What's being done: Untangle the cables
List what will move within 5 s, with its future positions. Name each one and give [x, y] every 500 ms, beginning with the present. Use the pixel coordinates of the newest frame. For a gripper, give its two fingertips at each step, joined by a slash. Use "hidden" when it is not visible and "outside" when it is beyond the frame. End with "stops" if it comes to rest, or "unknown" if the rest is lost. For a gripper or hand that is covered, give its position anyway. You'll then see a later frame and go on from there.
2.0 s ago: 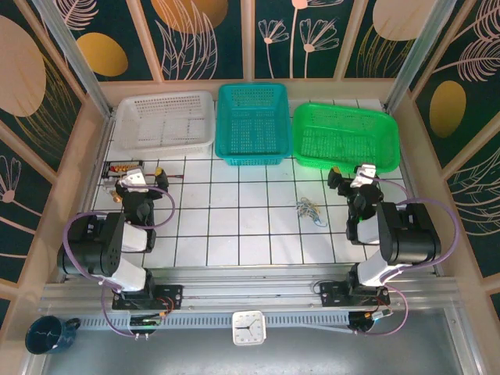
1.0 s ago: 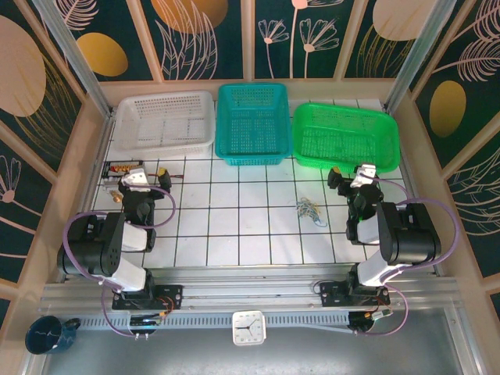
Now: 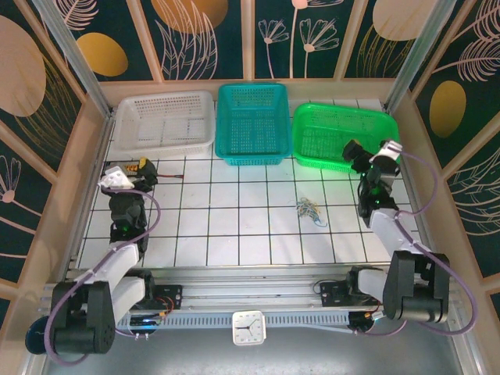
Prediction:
tangled multicolored cable bundle: [309, 211] [309, 211] [309, 211] [309, 211] [309, 211] [309, 211] hidden [297, 207] [297, 207] [279, 206] [268, 205]
thin grey cable: [307, 208] [307, 208] [307, 208] [307, 208] [307, 208] [307, 208] hidden [298, 204] [298, 204] [281, 202] [270, 201]
robot's left gripper: [113, 170]/[141, 159] [138, 155]/[161, 146] [195, 166]/[217, 161] [197, 161]/[218, 155] [199, 159]/[220, 153] [202, 165]/[224, 159] [204, 176]/[228, 172] [203, 179]/[226, 175] [208, 177]/[230, 174] [215, 179]/[236, 176] [217, 183]/[237, 180]
robot's right gripper: [355, 142]/[379, 155] [328, 162]/[349, 173] [307, 190]/[328, 201] [323, 157]/[340, 173] [338, 141]/[352, 159] [322, 158]/[338, 173] [287, 196]/[306, 207] [254, 180]/[271, 188] [290, 186]/[310, 196] [257, 198]/[274, 204] [268, 182]/[285, 188]

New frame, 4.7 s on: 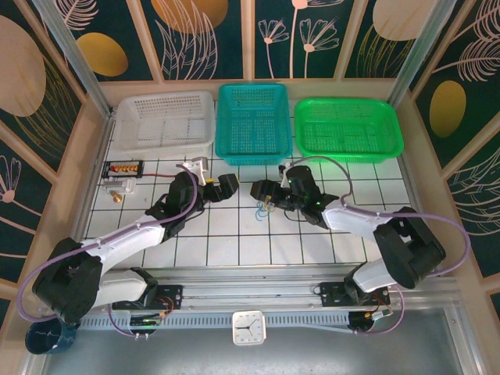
tangled multicolored cable bundle: [267, 205] [268, 205] [269, 205] [269, 205] [251, 205] [244, 205] stops
thin grey cable: [270, 202] [271, 201] [271, 201] [271, 201] [254, 201] [248, 201] stops
robot's left gripper: [214, 180]/[235, 177] [228, 187]/[247, 186] [260, 180]/[279, 186] [260, 188]/[277, 196] [241, 199]/[257, 204] [229, 189]/[250, 191] [221, 200]/[241, 201] [220, 201]/[240, 202] [220, 202]/[240, 203] stops
robot's right gripper: [252, 190]/[269, 196] [287, 181]/[302, 189] [299, 192]/[309, 197] [297, 191]/[315, 200] [290, 196]/[307, 205] [270, 202]/[285, 207] [266, 205]/[274, 207] [258, 204]/[265, 206] [260, 205]/[260, 205] [256, 190]/[264, 192] [256, 199]/[264, 201]

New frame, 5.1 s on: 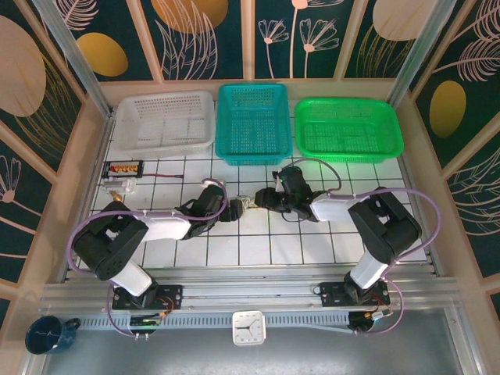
tangled multicolored cable bundle: [244, 205] [245, 204] [250, 202] [255, 197] [257, 197] [260, 201] [258, 204] [255, 206] [252, 203] [251, 204] [253, 207]
thin grey cable: [246, 201] [247, 200] [251, 199] [254, 194] [256, 193] [259, 196] [258, 199] [256, 201] [252, 198] [251, 199] [253, 202]
robot's left gripper: [217, 205]/[237, 205] [216, 204]/[237, 204] [216, 204]/[237, 204] [216, 204]/[237, 204] [220, 195]/[241, 194] [228, 193]/[249, 192] [230, 192]/[251, 192] [229, 199]/[249, 198] [227, 200]/[247, 198] [227, 190]/[241, 184] [240, 184]/[247, 176]
robot's right gripper: [256, 200]/[264, 202] [256, 200]/[260, 202] [260, 203]/[260, 203] [265, 170]/[265, 170] [273, 182]/[273, 182] [266, 183]/[266, 183] [259, 188]/[259, 188] [253, 185]/[253, 185] [252, 182]/[252, 182] [257, 184]/[257, 184] [258, 187]/[258, 187]

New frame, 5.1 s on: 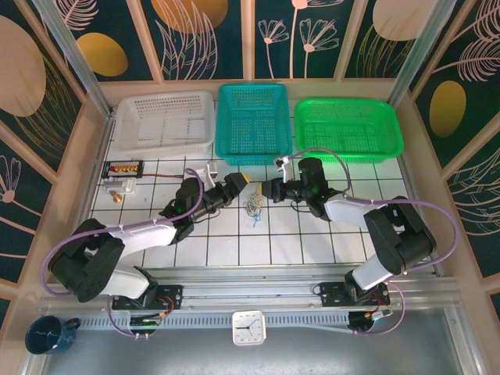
tangled multicolored cable bundle: [254, 207] [260, 212] [266, 212] stops
thin grey cable: [253, 202] [259, 207] [267, 205] stops
robot's left gripper: [242, 186]/[249, 178] [242, 190]/[250, 181] [248, 181]/[258, 175] [255, 188]/[270, 186] [254, 189]/[269, 187] [260, 188]/[271, 188] [262, 189]/[271, 189] [265, 192]/[273, 193] [266, 192]/[273, 194] [268, 195]/[272, 196] [269, 192]/[270, 192]
robot's right gripper: [258, 187]/[259, 187] [260, 190]/[265, 189] [282, 179]/[292, 180] [292, 200]/[304, 203] [289, 207]/[300, 209] [285, 207]/[286, 207] [282, 205]/[283, 205] [294, 191]/[305, 194] [297, 193]/[307, 197] [297, 194]/[308, 198] [282, 197]/[294, 199]

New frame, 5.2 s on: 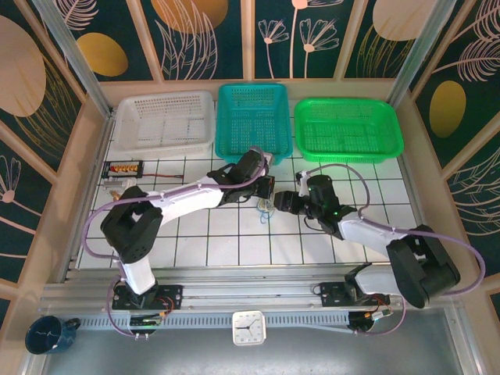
tangled multicolored cable bundle: [266, 207] [268, 195] [273, 183] [270, 190] [267, 196] [268, 203] [270, 210] [272, 216] stops
thin grey cable: [267, 202] [269, 189] [273, 176] [270, 181] [266, 187] [265, 175] [265, 158] [266, 141] [235, 134] [205, 127] [183, 125]
robot's left gripper: [271, 185]/[271, 185] [276, 170]/[276, 171] [274, 156]/[274, 156] [270, 155]/[270, 155] [270, 159]/[270, 159] [272, 159]/[273, 159] [276, 138]/[276, 138] [253, 103]/[254, 103] [227, 98]/[228, 98] [195, 90]/[196, 90] [165, 79]/[165, 78]
robot's right gripper: [275, 198]/[287, 199] [270, 196]/[281, 197] [271, 197]/[282, 198] [274, 196]/[285, 197] [269, 192]/[282, 190] [265, 186]/[276, 183] [274, 193]/[279, 193] [273, 197]/[281, 197] [267, 184]/[280, 183] [277, 180]/[293, 181] [284, 180]/[299, 182]

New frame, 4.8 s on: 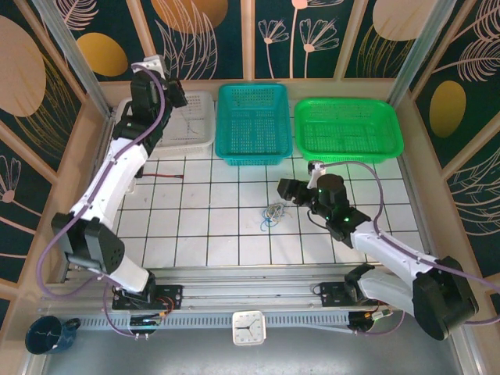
tangled multicolored cable bundle: [273, 215] [273, 215] [273, 215] [273, 215] [271, 214] [269, 213] [270, 213] [270, 213] [265, 213] [262, 212] [259, 211]
thin grey cable: [187, 123] [178, 128] [173, 136] [170, 141] stops
robot's left gripper: [173, 81]/[173, 81] [162, 89]/[162, 89] [150, 99]/[176, 91] [147, 103]/[173, 91] [193, 145]/[215, 139] [222, 177]/[244, 174] [243, 186]/[266, 189] [258, 188]/[281, 197] [248, 195]/[267, 202] [234, 198]/[254, 202] [234, 198]/[254, 202]
robot's right gripper: [280, 181]/[295, 183] [285, 184]/[300, 186] [286, 184]/[301, 187] [286, 191]/[300, 195] [281, 205]/[288, 207] [271, 194]/[276, 196] [284, 191]/[291, 193] [291, 197]/[301, 200] [277, 207]/[284, 208] [260, 228]/[267, 227] [256, 225]/[262, 224]

